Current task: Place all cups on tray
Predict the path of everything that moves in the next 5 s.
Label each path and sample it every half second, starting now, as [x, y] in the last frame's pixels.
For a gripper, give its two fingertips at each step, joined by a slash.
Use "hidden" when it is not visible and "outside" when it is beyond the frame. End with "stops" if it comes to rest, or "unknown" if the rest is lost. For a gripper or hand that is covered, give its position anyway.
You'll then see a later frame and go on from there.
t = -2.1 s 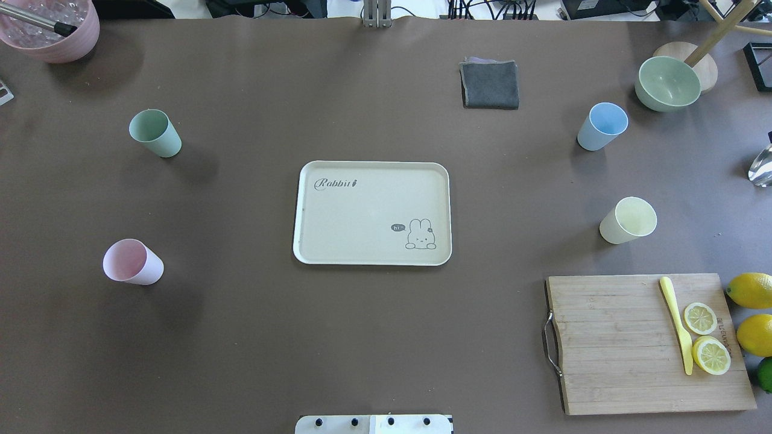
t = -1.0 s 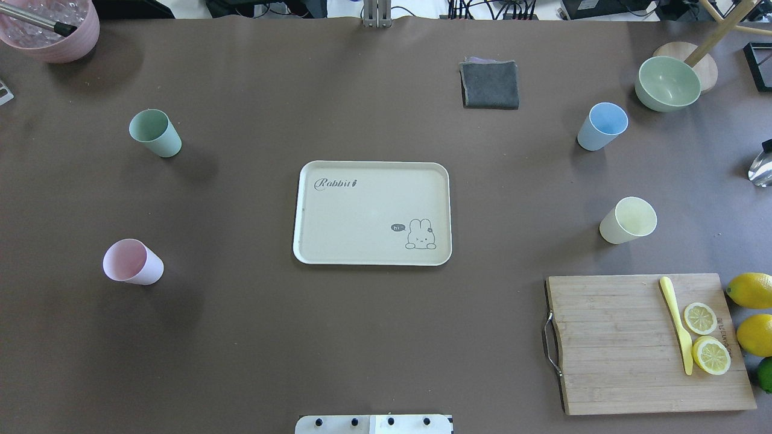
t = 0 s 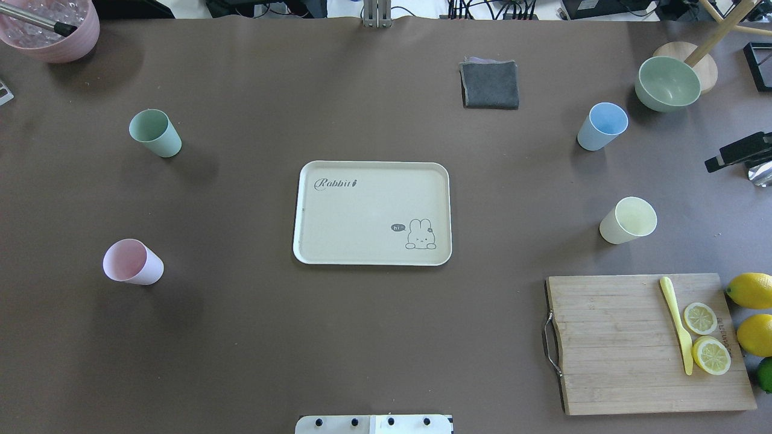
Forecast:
pale yellow cup: [628, 221] [628, 221] [628, 221] [614, 212] [549, 190] [486, 196] [448, 210] [437, 221] stops
pink cup: [133, 262] [133, 262] [133, 262] [133, 262] [133, 262] [133, 262] [138, 262] [168, 246] [238, 213] [303, 206] [329, 219]
robot's left gripper: outside outside/[8, 173] outside/[32, 181] [17, 207]/[64, 202] [53, 245]/[96, 244] [79, 263]/[118, 263] [111, 267]/[124, 267] [146, 252]/[147, 252] [221, 208]/[223, 208] [286, 208]/[287, 208] [314, 224]/[315, 224]
robot's right gripper: [706, 168]/[743, 164] [654, 196]/[691, 189] [633, 217]/[664, 209] [624, 213]/[628, 212] [564, 186]/[565, 186] [495, 199]/[497, 199] [456, 216]/[458, 216] [448, 219]/[458, 219] [472, 180]/[513, 183] [588, 133]/[630, 132] [625, 122]/[666, 120]

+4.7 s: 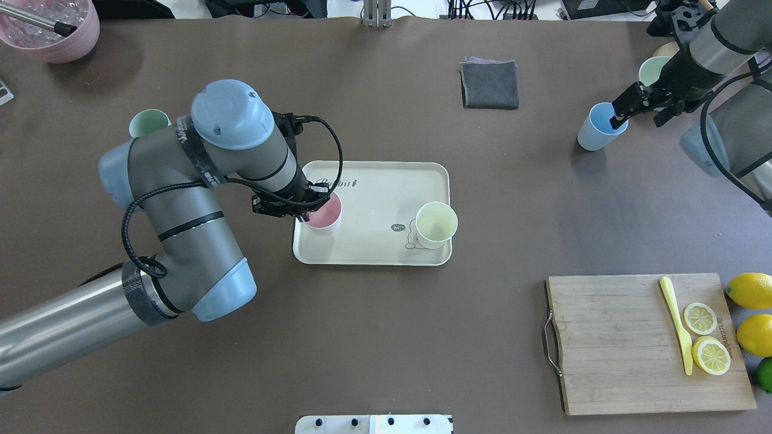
pink cup: [321, 212] [334, 223] stops
blue cup: [602, 127] [602, 127] [602, 127] [599, 126] [580, 123] [515, 124] [482, 143] [450, 162] [419, 181] stops
green cup: [154, 133] [154, 133] [154, 133] [154, 133] [154, 133] [154, 133] [154, 133] [154, 133] [156, 133] [220, 140] [285, 147]
robot's left gripper: [302, 216]/[304, 215] [317, 227]/[318, 227] [309, 227]/[331, 225] [290, 216]/[336, 211] [196, 142]/[244, 145] [117, 95]/[164, 102] [99, 95]/[144, 102] [104, 117]/[145, 123] [121, 132]/[142, 134] [164, 125]/[165, 125] [266, 138]/[267, 138]
robot's right gripper: [612, 126]/[653, 124] [626, 119]/[667, 118] [618, 115]/[656, 115] [607, 127]/[637, 128] [601, 120]/[602, 120] [526, 129]/[527, 129] [455, 165]/[457, 165] [438, 184]/[439, 184] [426, 161]/[452, 165] [463, 125]/[507, 133] [525, 121]/[567, 125]

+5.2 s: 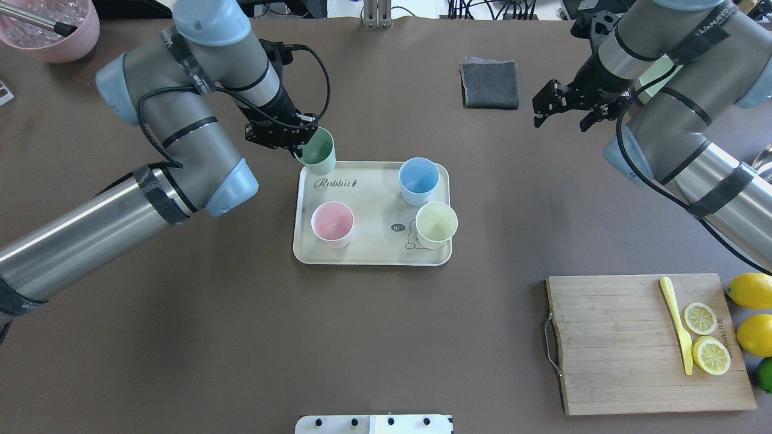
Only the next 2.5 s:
green cup: [315, 151] [336, 177] stops
robot's left gripper: [296, 153]/[297, 153] [318, 181]/[321, 181] [278, 162]/[309, 159] [139, 123]/[188, 128] outside/[39, 119] outside
robot's right gripper: [536, 125]/[579, 128] [543, 130]/[585, 133] [565, 122]/[607, 124] [631, 118]/[673, 115] [695, 127]/[738, 121] [740, 139]/outside

